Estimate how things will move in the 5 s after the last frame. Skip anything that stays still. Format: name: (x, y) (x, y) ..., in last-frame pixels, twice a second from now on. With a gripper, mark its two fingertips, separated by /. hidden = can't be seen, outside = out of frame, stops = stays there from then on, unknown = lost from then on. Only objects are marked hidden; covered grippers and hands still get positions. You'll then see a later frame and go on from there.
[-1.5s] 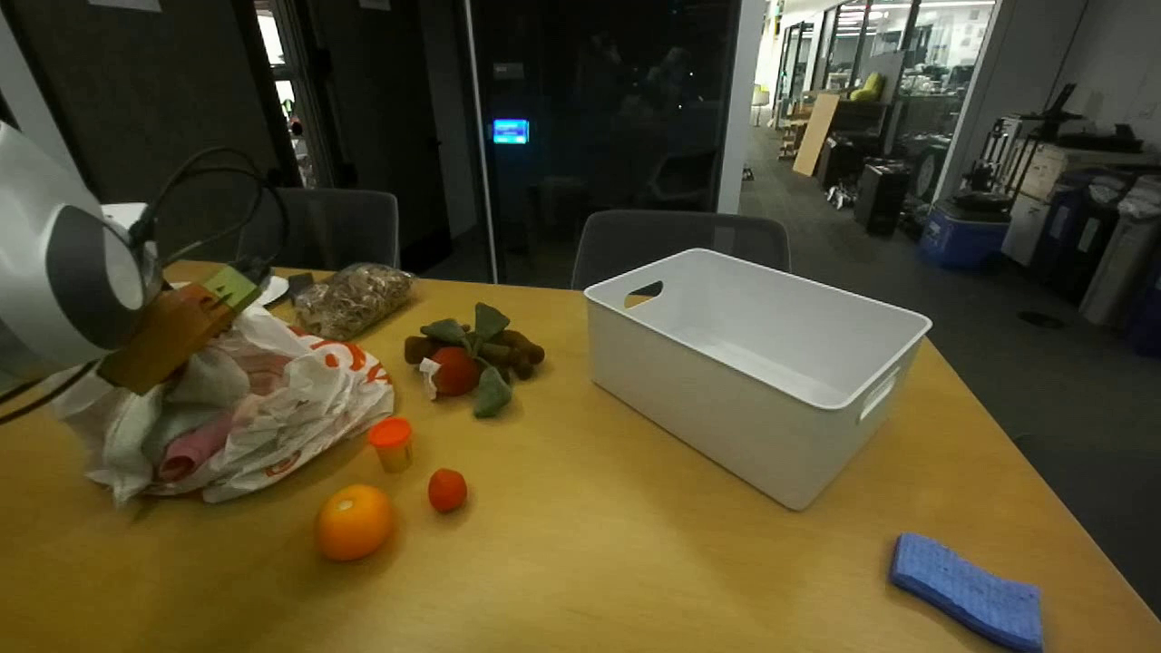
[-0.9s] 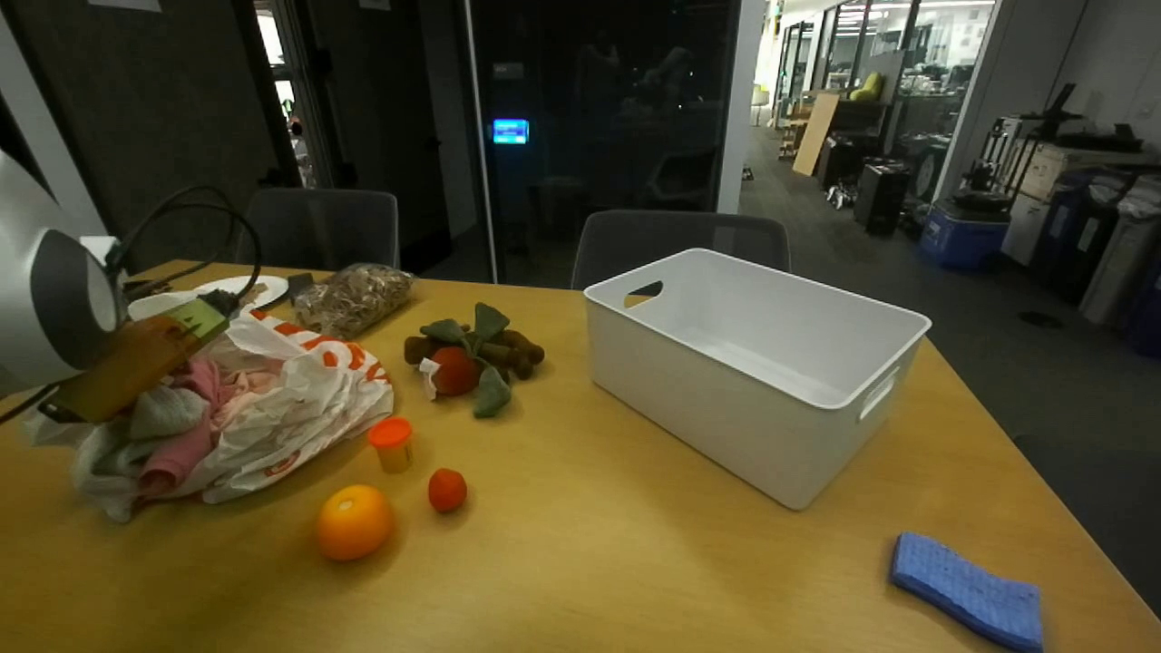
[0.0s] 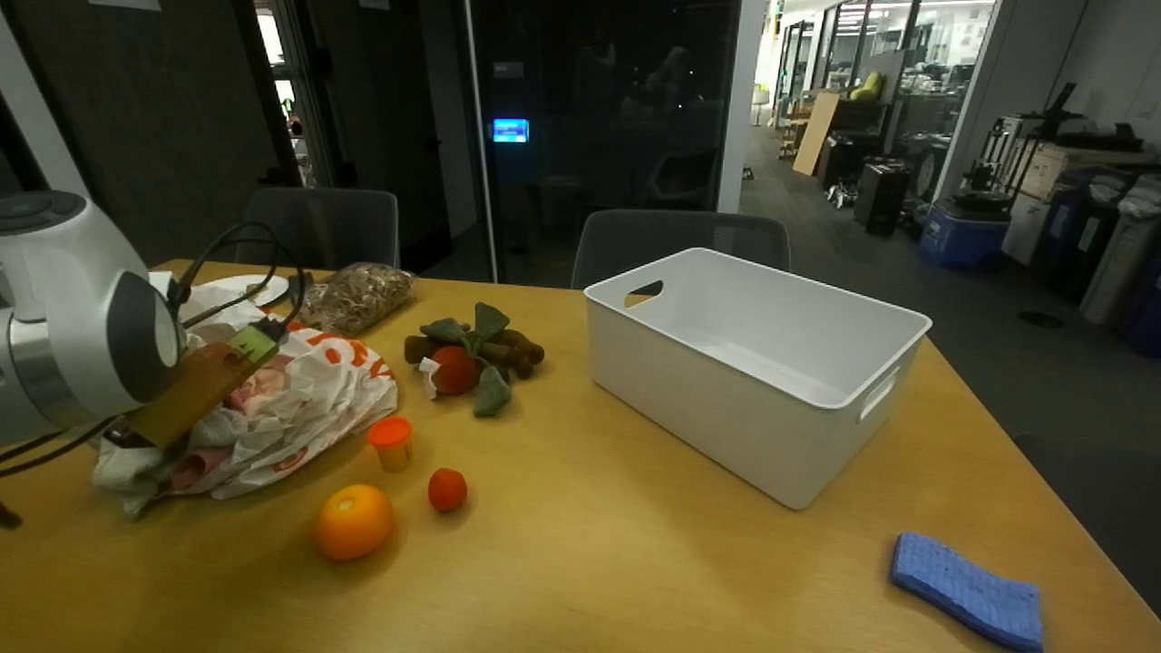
gripper: (206, 424)/(192, 436) (213, 421)/(159, 458) (218, 385)/(143, 430) (207, 325)/(135, 371) (257, 302)/(181, 338) (275, 317)/(199, 349) (328, 335)/(254, 352) (327, 387)/(254, 402) (305, 409)/(228, 424) (287, 410)/(241, 420) (270, 405)/(266, 406)

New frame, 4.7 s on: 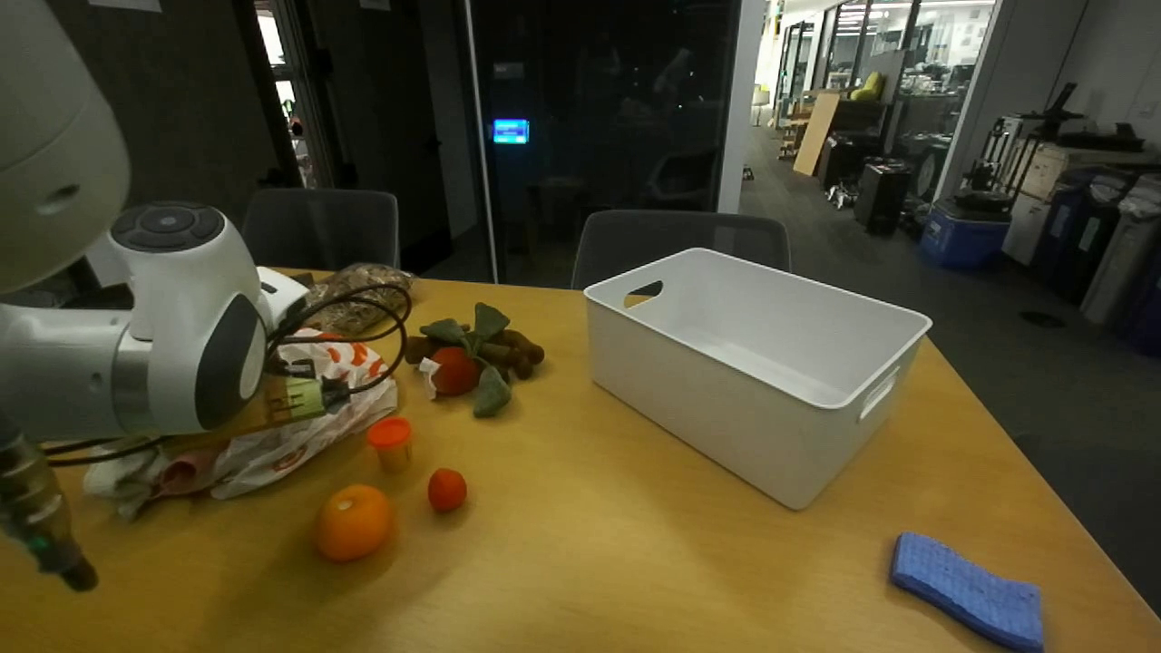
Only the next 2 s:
pink cloth: (198, 435) (208, 432) (225, 432) (219, 429) (213, 426)
gripper: (280, 409)/(249, 416) (274, 401)/(272, 401) (312, 406)/(308, 407) (316, 394)/(311, 395) (246, 338)/(241, 339)

